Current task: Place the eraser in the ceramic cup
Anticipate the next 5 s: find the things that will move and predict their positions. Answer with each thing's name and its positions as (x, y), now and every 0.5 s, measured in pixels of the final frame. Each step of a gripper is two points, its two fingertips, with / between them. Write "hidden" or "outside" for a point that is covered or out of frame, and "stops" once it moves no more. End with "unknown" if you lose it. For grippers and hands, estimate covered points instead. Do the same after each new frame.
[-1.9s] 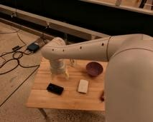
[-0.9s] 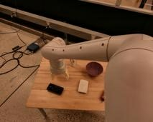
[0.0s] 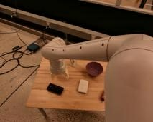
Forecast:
black eraser: (55, 89) (55, 89) (55, 89) (55, 89) (55, 89) (54, 89) (53, 88) (53, 88) stops
robot's right gripper: (53, 80)/(68, 79) (53, 81)/(68, 79) (54, 87)/(66, 80) (52, 90)/(62, 80) (52, 91)/(60, 81) (51, 92)/(59, 82) (49, 92)/(57, 82) (48, 92)/(56, 82) (46, 93)/(54, 83) stops

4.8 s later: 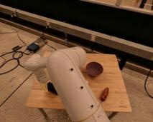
black eraser: (52, 88) (52, 87) (52, 87) (52, 86) (50, 77) (48, 70) (47, 66) (48, 64) (50, 62) (47, 61) (52, 58)
white cup: hidden hidden hidden hidden hidden (56, 67) (57, 66) (58, 66) (59, 65) stops
robot's right gripper: (46, 94)/(54, 84) (46, 93)/(54, 83) (47, 92)/(53, 85) (49, 86)/(50, 85) (45, 76)/(46, 75) (44, 68)/(45, 67) (43, 64)/(44, 63) (45, 61)/(46, 60) (48, 58)/(49, 58) (45, 58)/(45, 57) (50, 55)/(51, 54)

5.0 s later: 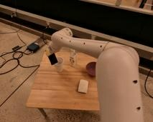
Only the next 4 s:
black eraser: (52, 58) (55, 58) (56, 58) (56, 60) (57, 60) (58, 63) (58, 65) stops
robot's right gripper: (50, 55)/(51, 54) (52, 54)/(53, 54) (53, 55)/(54, 54) (52, 57)/(56, 55) (49, 59)/(59, 53) (48, 60)/(60, 53) (48, 60)/(60, 52) (47, 61)/(59, 53) (46, 61)/(58, 53)

